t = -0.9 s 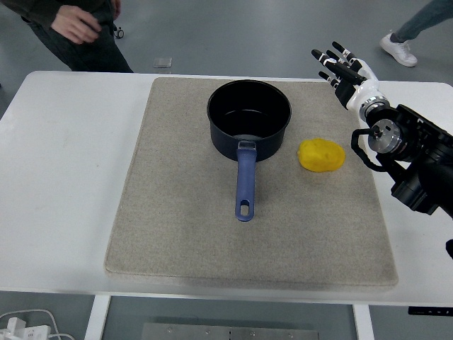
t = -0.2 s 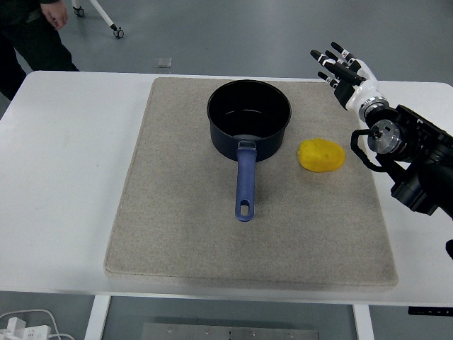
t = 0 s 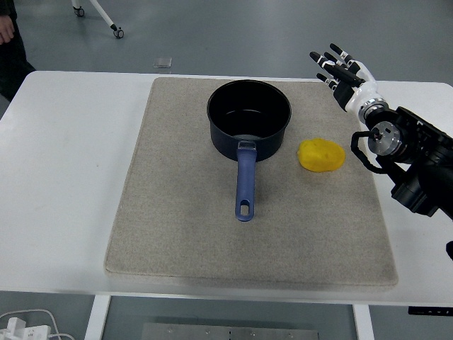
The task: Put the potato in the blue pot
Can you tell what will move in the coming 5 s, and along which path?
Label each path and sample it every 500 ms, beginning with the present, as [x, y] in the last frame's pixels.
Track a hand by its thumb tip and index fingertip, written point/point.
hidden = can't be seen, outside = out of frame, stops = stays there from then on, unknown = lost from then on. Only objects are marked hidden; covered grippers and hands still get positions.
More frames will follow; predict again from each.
yellow potato: [321, 155] [321, 155] [321, 155] [321, 155] [321, 155] [321, 155] [321, 155] [322, 155] [323, 157] [324, 155] [324, 128]
right hand (five-fingered robot): [311, 53]/[331, 45] [325, 63]/[342, 44] [310, 83]/[320, 43] [303, 136]/[302, 81] [301, 163]/[293, 111] [308, 171]/[297, 121] [312, 176]/[301, 129] [313, 174]/[301, 135] [312, 174]/[302, 144] [311, 167]/[303, 141] [311, 139]/[304, 113]

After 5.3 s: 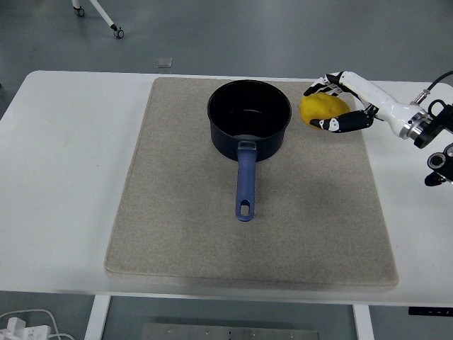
yellow potato: [324, 110] [282, 77] [244, 80] [238, 95] [239, 99] [234, 116] [231, 120] stops
right hand (five-fingered robot): [310, 122]/[304, 94] [267, 88]/[261, 59] [228, 90]/[222, 63] [223, 105]/[218, 80] [224, 108]/[220, 83] [225, 107]/[220, 70] [249, 76]/[258, 45] [280, 36]/[305, 19] [329, 38]/[351, 36] [352, 39]/[375, 35] [348, 41]/[369, 37]

